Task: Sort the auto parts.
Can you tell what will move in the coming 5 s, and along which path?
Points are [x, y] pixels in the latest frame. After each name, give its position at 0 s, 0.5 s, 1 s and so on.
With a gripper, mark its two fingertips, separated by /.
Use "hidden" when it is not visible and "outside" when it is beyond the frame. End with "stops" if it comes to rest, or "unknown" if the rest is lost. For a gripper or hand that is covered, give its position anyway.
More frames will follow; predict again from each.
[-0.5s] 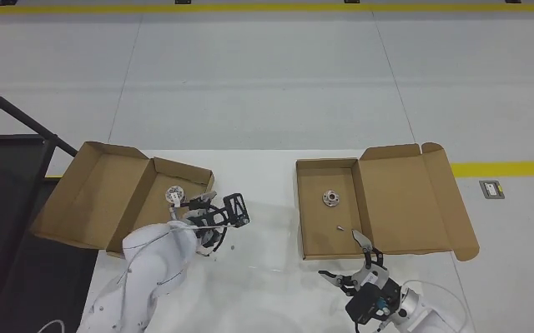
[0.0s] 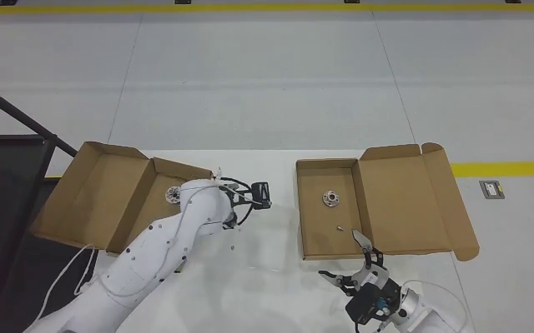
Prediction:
robot's left gripper: [229, 182]/[234, 230] [232, 185]/[236, 234] [221, 204]/[217, 242] [218, 217]/[214, 241] [220, 217]/[218, 238] [220, 217]/[219, 234] [222, 224]/[222, 224] [242, 222]/[242, 222] [258, 213]/[258, 214] [265, 213]/[265, 214] [315, 215]/[315, 216]
robot's right gripper: [318, 276]/[356, 229] [318, 276]/[356, 229] [318, 276]/[356, 229] [318, 276]/[356, 229] [318, 276]/[356, 229] [318, 276]/[356, 229] [318, 276]/[356, 229] [318, 276]/[356, 229] [318, 276]/[356, 229] [330, 266]/[378, 225] [400, 282]/[484, 261]

